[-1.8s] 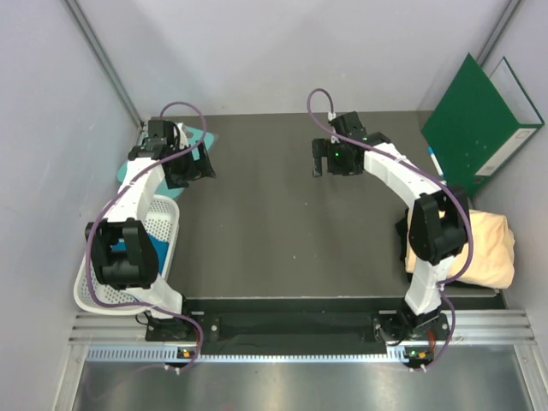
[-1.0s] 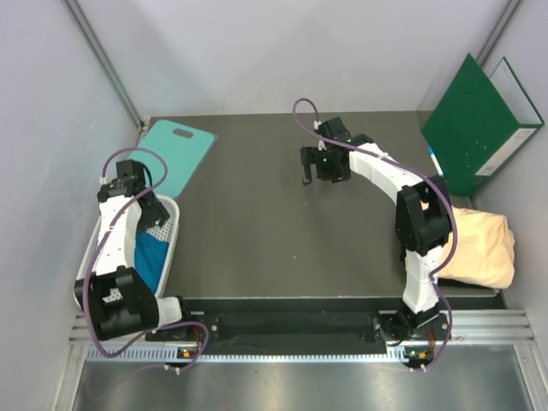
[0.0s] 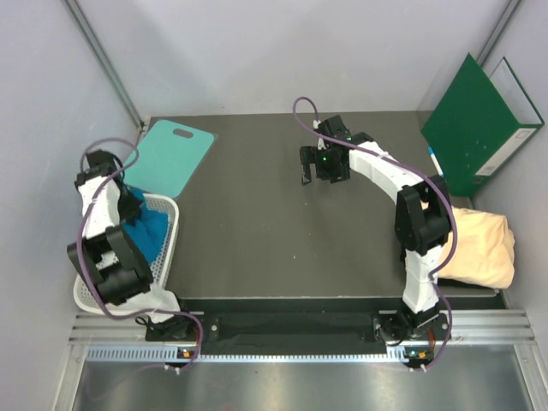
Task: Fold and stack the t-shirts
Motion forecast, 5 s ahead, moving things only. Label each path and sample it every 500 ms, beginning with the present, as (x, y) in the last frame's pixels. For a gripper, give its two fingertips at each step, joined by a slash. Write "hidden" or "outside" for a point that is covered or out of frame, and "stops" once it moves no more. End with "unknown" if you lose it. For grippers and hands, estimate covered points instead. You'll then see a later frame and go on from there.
blue t-shirt: (142, 228) (238, 170) (284, 187) (288, 189) (275, 181) (246, 160) (263, 140) (277, 151) (254, 175) (243, 183) (241, 183)
robot's left gripper: (137, 222)/(138, 221) (233, 162)/(234, 161) (270, 184)/(293, 180) (250, 165)/(272, 160) (262, 178)/(262, 178) (214, 128)/(214, 128) (277, 66)/(277, 66) (267, 67)/(267, 67) (194, 161)/(194, 161) (182, 158)/(206, 141) (242, 186)/(263, 180)
robot's right gripper: (304, 184)/(330, 182) (316, 182)/(341, 187) (328, 174)/(353, 183) (326, 173)/(351, 183) (326, 172)/(349, 182) (326, 179)/(349, 189) (325, 179)/(348, 189) (326, 188)/(349, 198) (321, 189)/(344, 198) (293, 181)/(312, 187) (291, 174)/(299, 177)

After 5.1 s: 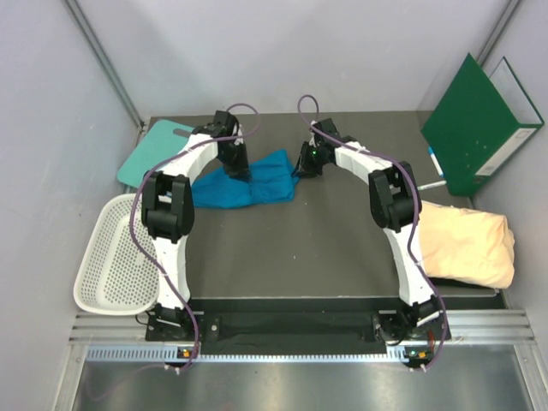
blue t-shirt: (241, 183) (249, 184) (292, 174) (294, 175) (290, 174) (298, 194) (293, 211) stops
robot's left gripper: (248, 181)/(252, 180) (237, 175)/(237, 175) (233, 173)/(257, 166) (259, 172)/(268, 169) (253, 151)/(253, 151) (228, 233)/(228, 233) (206, 238)/(236, 231) (227, 224)/(246, 219) (240, 195)/(240, 195) (227, 212)/(249, 207) (247, 216)/(248, 216)
robot's right gripper: (293, 177)/(296, 178) (305, 179)/(305, 179) (355, 124)/(355, 124) (354, 137)/(354, 137) (357, 151)/(357, 151) (370, 143)/(370, 143) (361, 135)/(386, 144) (353, 160)/(377, 171) (348, 159)/(371, 170) (346, 161)/(369, 173) (346, 164)/(369, 175)

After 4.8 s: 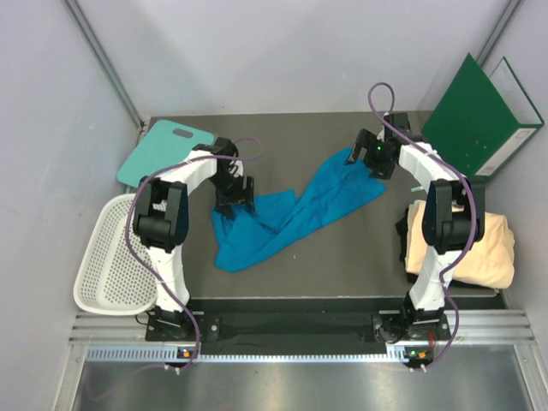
blue t-shirt: (293, 212) (294, 208) (289, 213) (285, 219) (280, 225) (277, 227) (277, 227) (277, 227) (275, 224) (271, 219) (265, 217)
robot's left gripper: (235, 219)/(255, 215) (247, 201)/(247, 201) (235, 200)/(235, 200) (238, 265)/(238, 265) (236, 257)/(264, 248) (263, 228)/(288, 220) (253, 192)/(279, 187) (245, 203)/(267, 203) (258, 206)/(258, 206) (236, 193)/(236, 193) (229, 184)/(252, 174)
robot's right gripper: (346, 164)/(369, 175) (345, 164)/(368, 175) (343, 167)/(366, 178) (341, 168)/(357, 182) (340, 168)/(355, 184) (343, 174)/(359, 189) (347, 178)/(363, 193) (350, 177)/(366, 193) (350, 173)/(366, 189) stops

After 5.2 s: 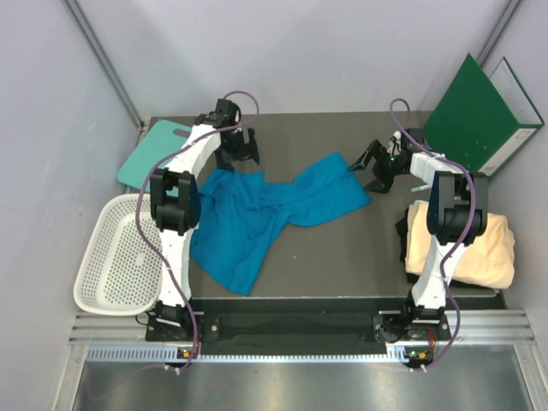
robot's left gripper: (234, 171)/(259, 164) (233, 169)/(259, 167) (240, 159)/(267, 159) (244, 174)/(268, 175) (256, 180)/(256, 180) (241, 177)/(261, 179) (247, 178)/(263, 179) (250, 180)/(266, 181) (244, 178)/(244, 178) (238, 179)/(238, 179) (230, 156)/(230, 156)

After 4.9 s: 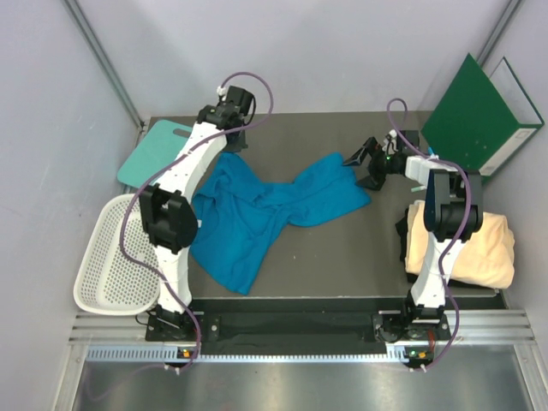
blue t-shirt: (264, 213) (264, 217) (265, 218) (264, 216) (262, 214) (257, 205) stops
robot's left gripper: (232, 152)/(232, 152) (226, 200)/(226, 200) (227, 216)/(227, 216) (224, 194)/(224, 194) (201, 165)/(201, 165) (185, 129)/(185, 129) (192, 129)/(192, 129) (191, 129)/(191, 129) (189, 129)/(189, 129) (187, 128)/(187, 128) (180, 128)/(180, 128)
robot's right gripper: (342, 165)/(355, 183) (338, 168)/(350, 186) (334, 161)/(344, 180) (325, 156)/(326, 158) (321, 151)/(328, 161) (325, 153)/(336, 172) (317, 161)/(323, 183) (315, 150)/(316, 173) (316, 158)/(324, 180) (309, 158)/(319, 180) (305, 157)/(314, 179)

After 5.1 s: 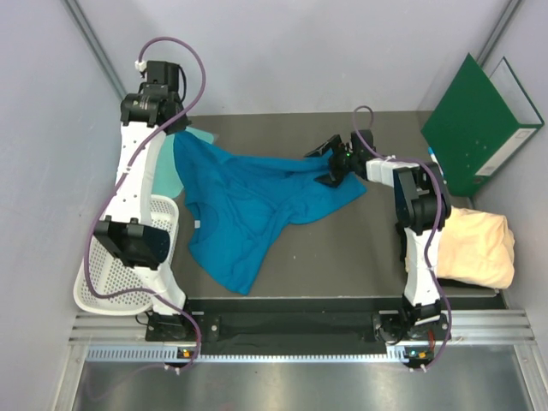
blue t-shirt: (254, 201) (258, 205) (260, 208) (261, 206) (270, 189) (280, 172) (307, 180) (292, 201) (287, 220) (289, 215) (291, 207)
robot's left gripper: (176, 129)/(176, 129) (180, 139)/(180, 139) (186, 152)/(186, 152) (187, 149)/(187, 149) (188, 131)/(188, 131) (158, 86)/(158, 86) (122, 87)/(122, 87) (109, 77)/(109, 77) (208, 100)/(208, 100) (228, 131)/(228, 131) (218, 118)/(218, 118)
robot's right gripper: (307, 156)/(316, 178) (329, 147)/(337, 169) (336, 158)/(337, 160) (338, 147)/(338, 147) (369, 95)/(369, 95) (424, 108)/(424, 108) (474, 132)/(474, 132) (469, 143)/(469, 143) (387, 137)/(387, 137) (363, 147)/(363, 147) (369, 137)/(369, 137)

